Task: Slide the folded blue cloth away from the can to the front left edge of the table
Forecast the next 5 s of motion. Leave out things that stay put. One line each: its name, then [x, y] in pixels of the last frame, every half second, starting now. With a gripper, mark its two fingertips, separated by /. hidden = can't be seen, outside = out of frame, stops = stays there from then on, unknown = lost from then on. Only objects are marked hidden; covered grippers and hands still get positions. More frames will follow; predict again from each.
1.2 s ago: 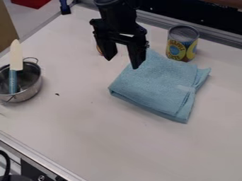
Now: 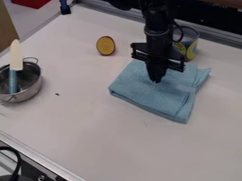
folded blue cloth: [159, 85] [148, 95] [137, 106] [122, 120] [115, 127] [107, 133] [102, 137] [101, 138] [98, 134] [94, 129] [94, 129]
black robot gripper: [154, 80]/[158, 82] [144, 93]/[148, 94] [135, 105]/[138, 106] [119, 120]/[123, 122] [110, 129]/[114, 130] [102, 138]/[106, 140] [100, 143]/[104, 144] [101, 143]/[106, 144] [99, 138]/[104, 139] [96, 133]/[102, 133] [94, 127]/[101, 127]

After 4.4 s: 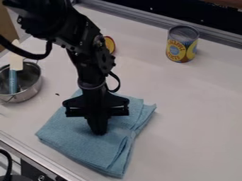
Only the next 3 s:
black robot gripper: [97, 134]/[102, 134] [94, 128]/[101, 128] [94, 116]/[106, 117] [99, 94]/[120, 98] [103, 72]/[135, 78] [130, 67]/[160, 75] [152, 69]/[181, 77]

